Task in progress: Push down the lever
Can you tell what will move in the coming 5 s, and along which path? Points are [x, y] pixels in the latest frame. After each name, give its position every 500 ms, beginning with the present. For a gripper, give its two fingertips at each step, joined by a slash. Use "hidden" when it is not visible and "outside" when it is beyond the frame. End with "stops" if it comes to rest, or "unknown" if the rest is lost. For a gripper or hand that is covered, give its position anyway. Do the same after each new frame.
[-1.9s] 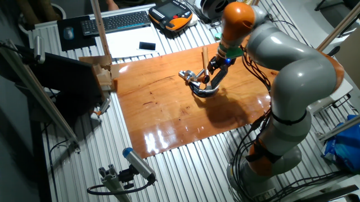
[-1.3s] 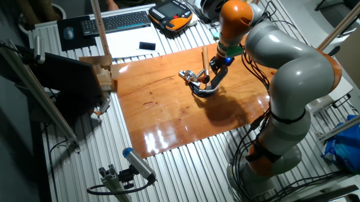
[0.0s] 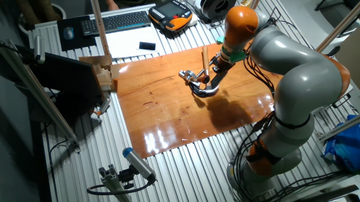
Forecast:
gripper: [218, 76]/[218, 76] [218, 78]/[218, 78] [218, 79]/[218, 79] [218, 80]/[218, 80] [214, 84]/[214, 84] [214, 85]/[214, 85] [214, 86]/[214, 86] [212, 88]/[212, 88] [211, 87]/[211, 87] stops

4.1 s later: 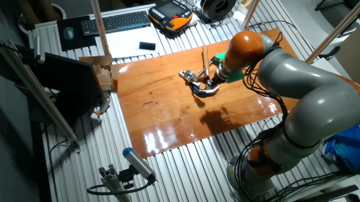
gripper: [210, 87]/[210, 87] [209, 87]/[209, 87] [208, 86]/[208, 86] [207, 86]/[207, 86] [207, 85]/[207, 85] [206, 84]/[206, 84] [205, 83]/[205, 83] [206, 83]/[206, 83] [207, 81]/[207, 81] [205, 80]/[205, 80] [202, 80]/[202, 80]

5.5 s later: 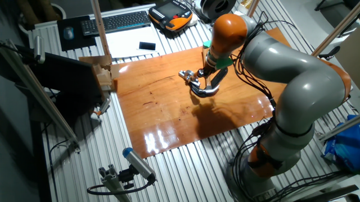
gripper: [205, 78]/[205, 78] [203, 77]/[203, 77] [200, 77]/[200, 77] [200, 75]/[200, 75] [202, 74]/[202, 74] [200, 74]/[200, 74] stops

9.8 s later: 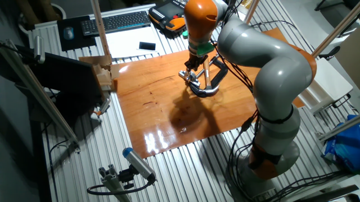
metal lever with black knob: [188, 70] [187, 69] [186, 68] [185, 67] [184, 67] [184, 67] [183, 66] [182, 66] stops
gripper: [195, 70]/[195, 70] [194, 68]/[194, 68] [191, 67]/[191, 67] [188, 67]/[188, 67] [185, 67]/[185, 67] [188, 65]/[188, 65] [187, 64]/[187, 64] [184, 64]/[184, 64] stops

